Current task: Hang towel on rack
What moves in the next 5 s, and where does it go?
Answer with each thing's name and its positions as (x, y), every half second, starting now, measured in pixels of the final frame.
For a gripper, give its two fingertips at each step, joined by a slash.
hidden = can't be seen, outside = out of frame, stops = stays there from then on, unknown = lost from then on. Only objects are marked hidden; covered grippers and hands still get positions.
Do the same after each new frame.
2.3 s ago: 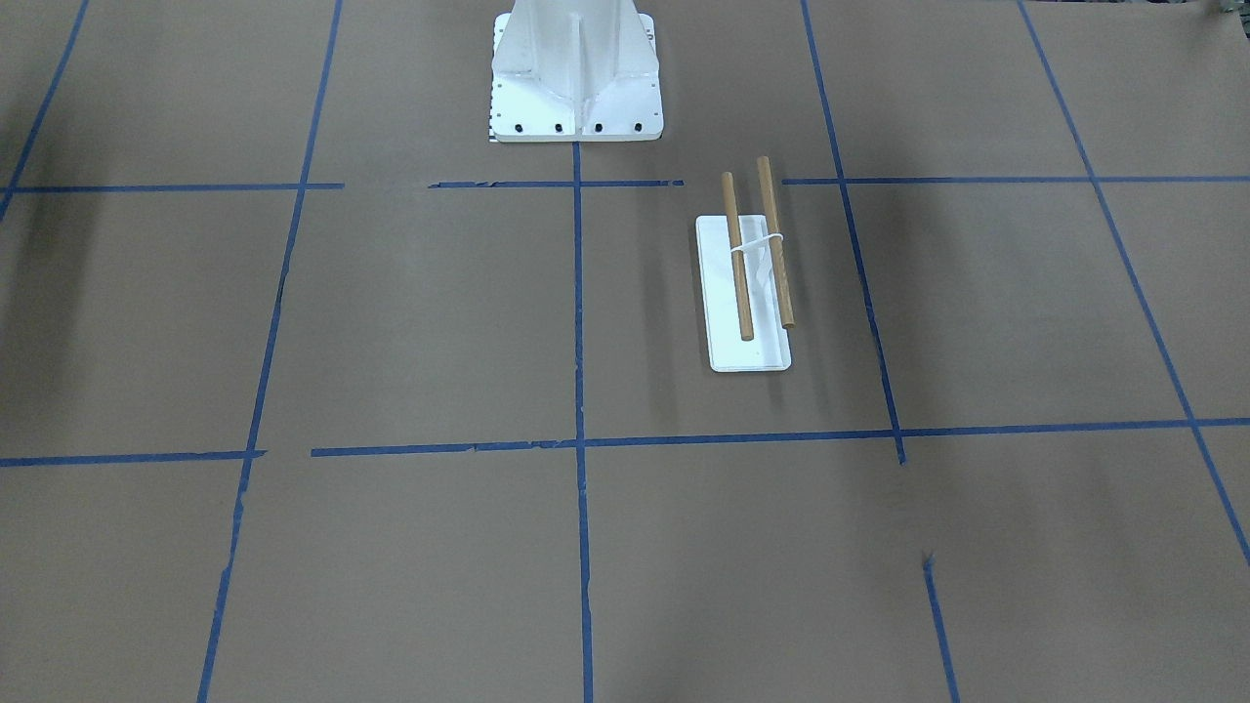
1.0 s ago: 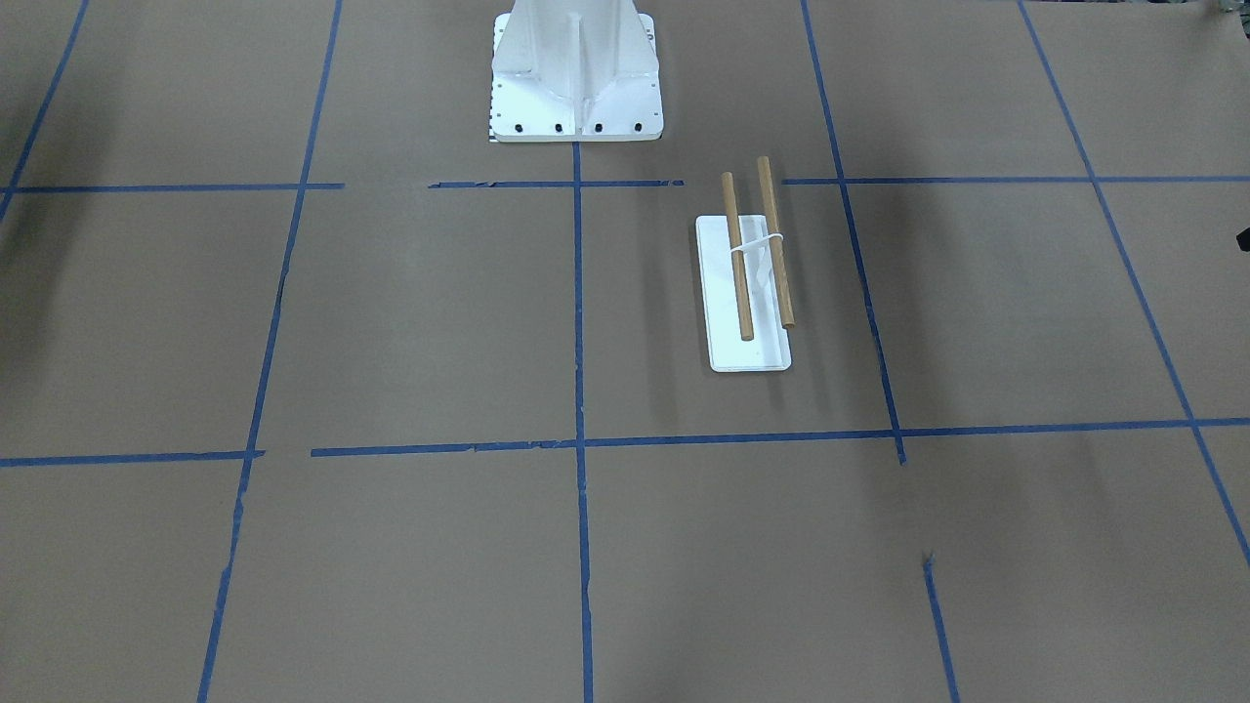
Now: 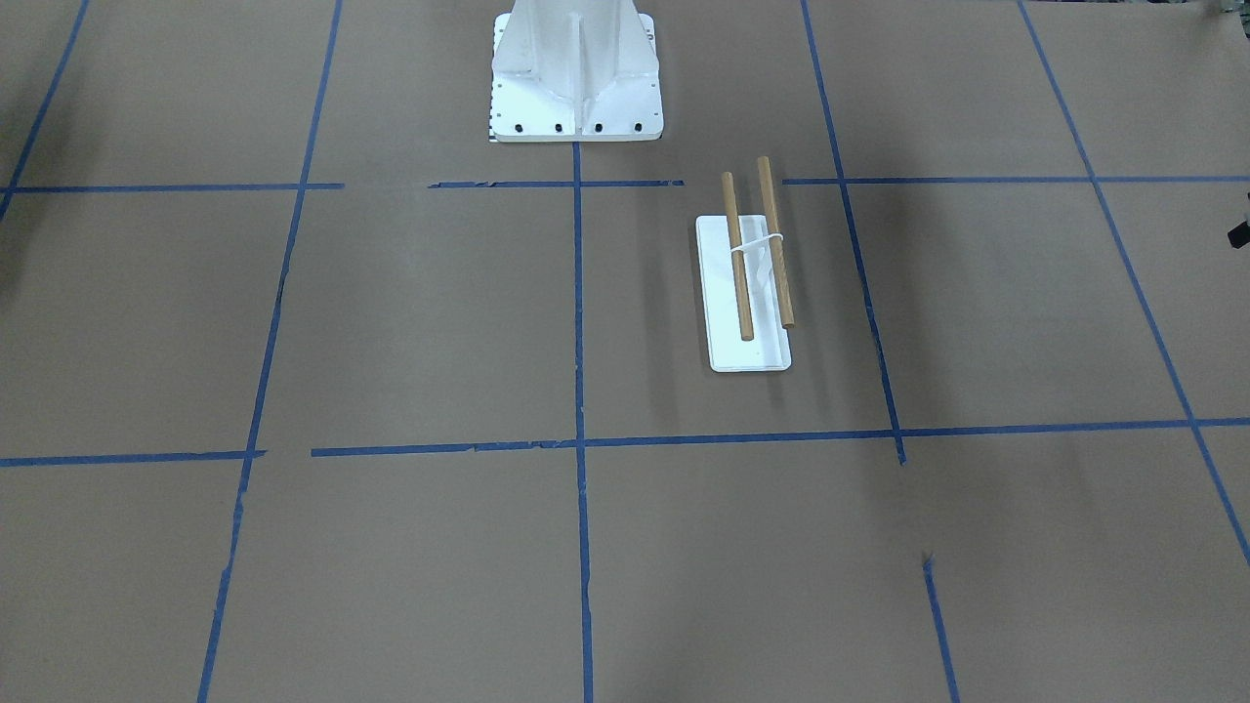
purple towel: hidden hidden hidden (90, 309) (260, 303) (482, 295) (508, 293) (534, 290) (551, 289) (551, 291) (603, 288)
robot's left gripper: outside/(1237, 246) outside/(1234, 245) outside/(1233, 244) outside/(1220, 243) (1127, 309)/(1070, 284) (886, 314)/(828, 299) (729, 281)/(670, 281) (641, 247)/(581, 258) (603, 227)/(545, 236) (571, 230)/(546, 233) (561, 232)/(559, 232)
robot's right gripper: outside outside outside outside (237, 229)/(236, 230) (453, 205)/(452, 205) (534, 193)/(533, 193) (571, 183)/(570, 183) (586, 181)/(585, 181) stops

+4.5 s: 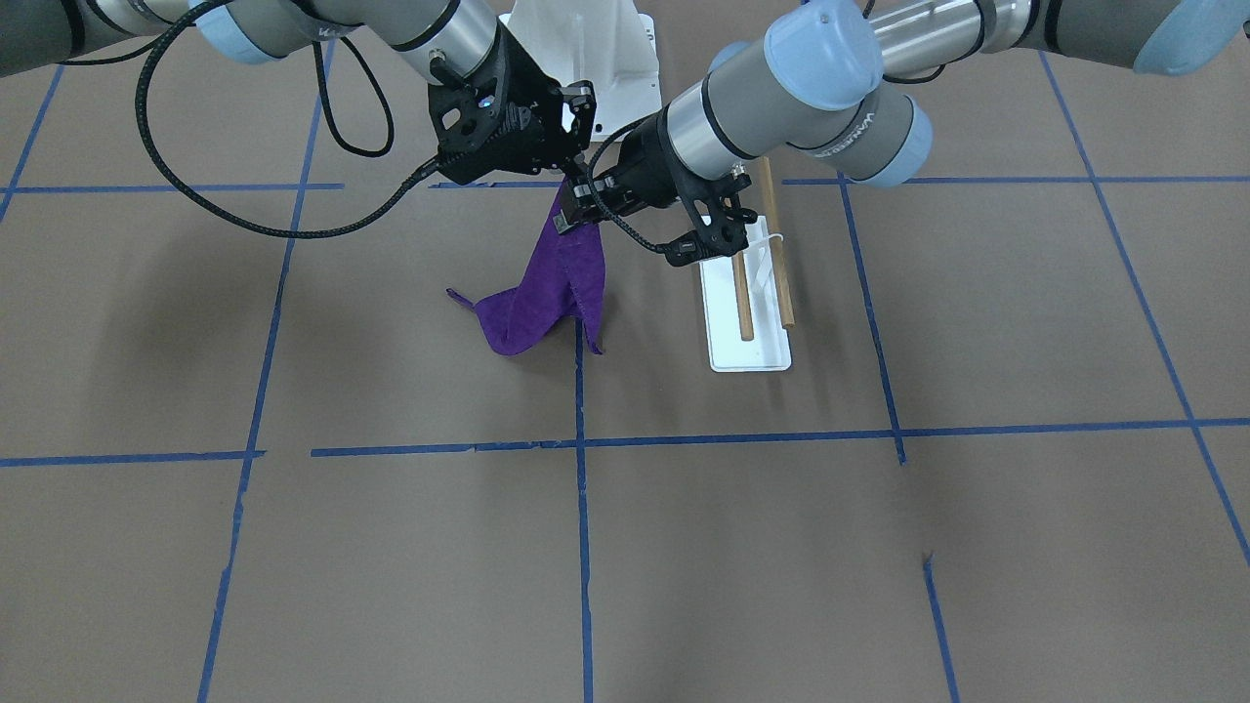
purple towel: (551, 291) (604, 287) (658, 284) (711, 280) (747, 278) (762, 279) (759, 285) (740, 297) stops
robot's left gripper: (570, 230)/(547, 233) (561, 232)/(560, 232) (635, 209)/(634, 209) (774, 223)/(772, 223) (875, 254)/(873, 253) (906, 265)/(904, 265) (948, 282)/(923, 283) (1088, 314)/(1024, 302) outside/(1203, 306) outside outside
robot's right gripper: (589, 180)/(588, 180) (584, 178)/(578, 181) (477, 156)/(420, 184) (318, 200)/(251, 217) (207, 244)/(140, 252) (180, 257)/(111, 263) (155, 289)/(84, 288) (30, 312)/outside outside outside outside

